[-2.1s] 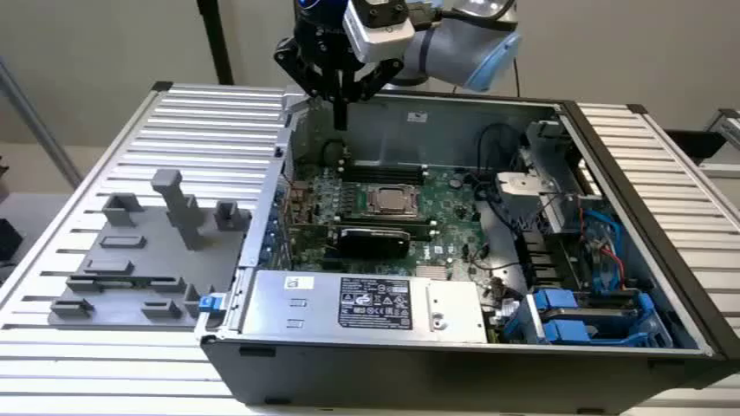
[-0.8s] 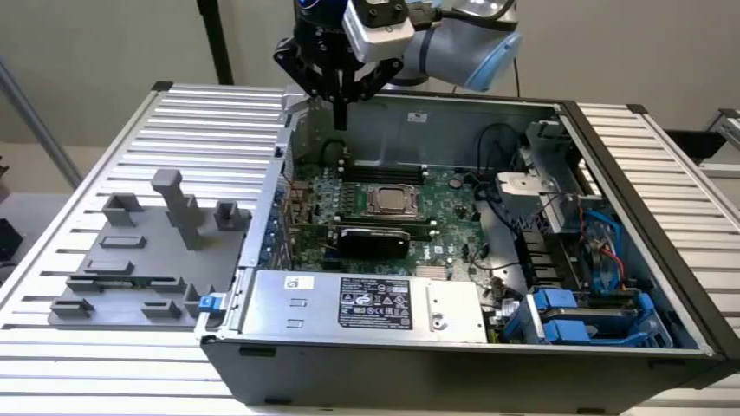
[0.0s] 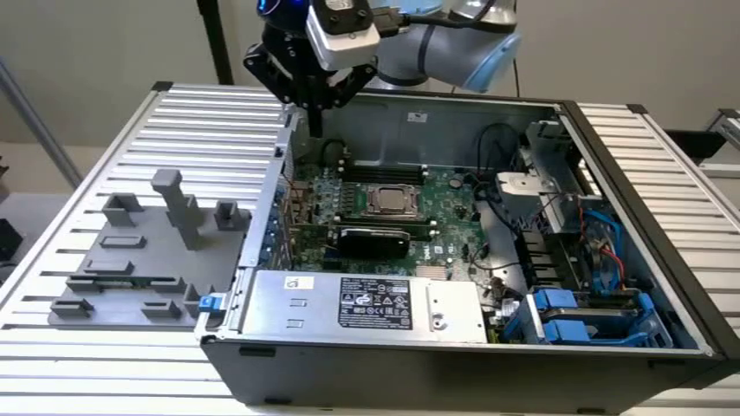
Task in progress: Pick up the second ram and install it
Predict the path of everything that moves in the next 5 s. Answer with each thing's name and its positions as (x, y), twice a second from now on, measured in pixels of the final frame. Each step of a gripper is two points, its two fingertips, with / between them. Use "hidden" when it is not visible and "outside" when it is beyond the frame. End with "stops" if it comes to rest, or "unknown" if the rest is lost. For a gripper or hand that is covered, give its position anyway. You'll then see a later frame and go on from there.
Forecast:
gripper: (320, 132)/(320, 132) (300, 136)/(300, 136) (278, 139)/(278, 139) (256, 142)/(256, 142) (235, 144)/(235, 144) (214, 148)/(214, 148) (194, 152)/(194, 152) (174, 157)/(174, 157) (154, 162)/(154, 162) (135, 166)/(135, 166) (116, 171)/(116, 171)

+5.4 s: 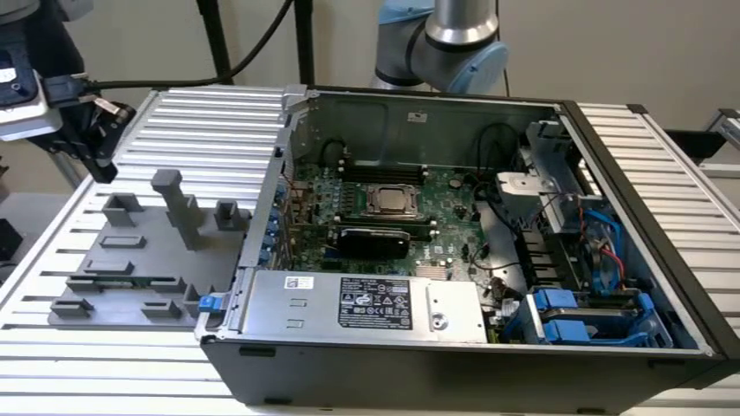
gripper: (109, 177)/(109, 177) (104, 185)/(104, 185) (99, 193)/(99, 193) (94, 200)/(94, 200) (92, 204)/(92, 204) stops

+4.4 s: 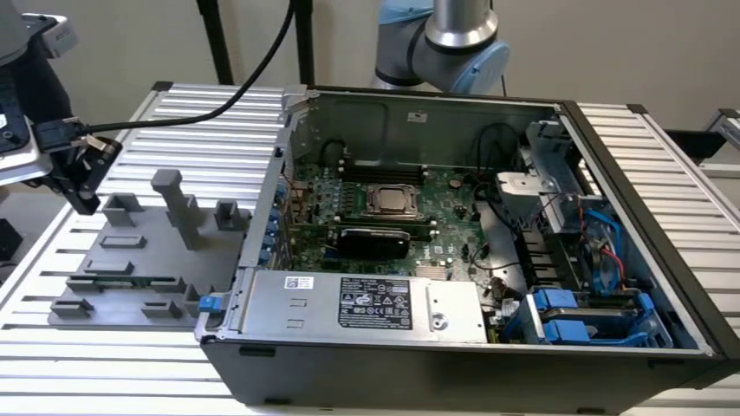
gripper: (91, 208)/(91, 208) (92, 209)/(92, 209) (93, 212)/(93, 212) (94, 215)/(94, 215) (95, 217)/(95, 217) (96, 220)/(96, 220) (98, 223)/(98, 223) (99, 226)/(99, 226) (100, 228)/(100, 228) (102, 231)/(102, 231) (103, 234)/(103, 234)

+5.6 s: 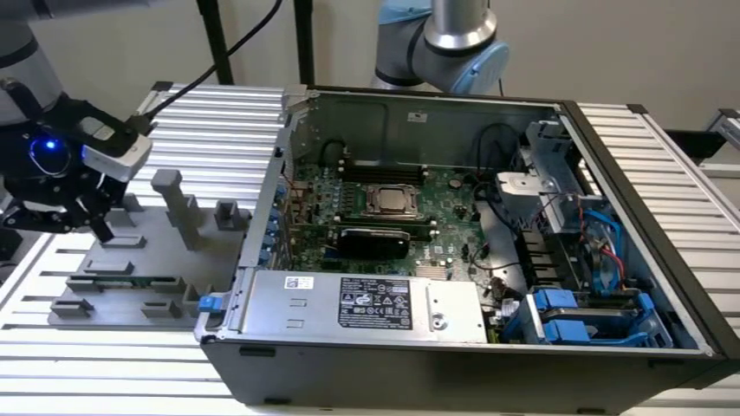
gripper: (104, 237)/(104, 237) (106, 239)/(106, 239) (108, 243)/(108, 243) (111, 247)/(111, 247) (113, 250)/(113, 250) (114, 252)/(114, 252) (115, 254)/(115, 254) (116, 255)/(116, 255) (117, 256)/(117, 256) (125, 225)/(100, 282) (126, 228)/(101, 285)

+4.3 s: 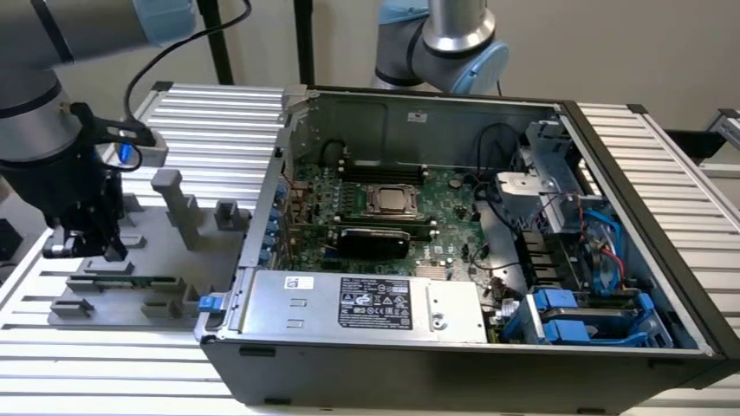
gripper: (119, 247)/(111, 265) (125, 226)/(100, 283) (126, 231)/(102, 288) (128, 235)/(103, 292) (129, 240)/(105, 296) (131, 244)/(108, 300) (134, 247)/(111, 303) (136, 248)/(112, 304) (129, 281)/(129, 281) stops

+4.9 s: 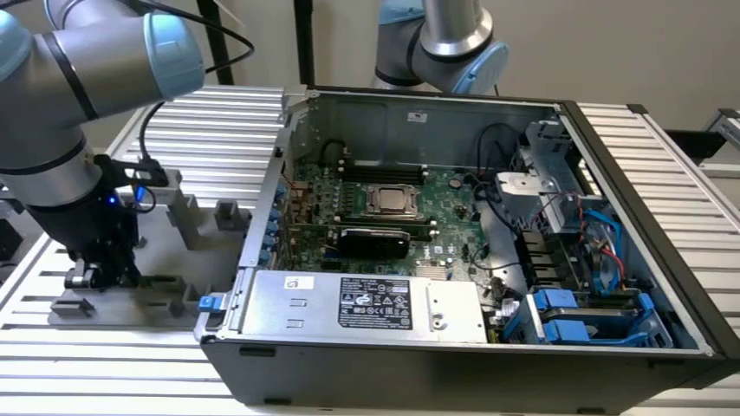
green RAM stick: (123, 281) (123, 279) (124, 278) (124, 278) (123, 278) (122, 277) (119, 274) (115, 267) (110, 258) (105, 248) (101, 237)
gripper: (130, 282)/(130, 282) (130, 282)/(130, 282) (130, 281)/(130, 281) (129, 281)/(129, 281) (129, 280)/(129, 280) (128, 279)/(128, 279) (126, 276)/(126, 276) (122, 270)/(122, 270) (115, 260)/(115, 260) (109, 249)/(109, 249) (105, 237)/(105, 237)

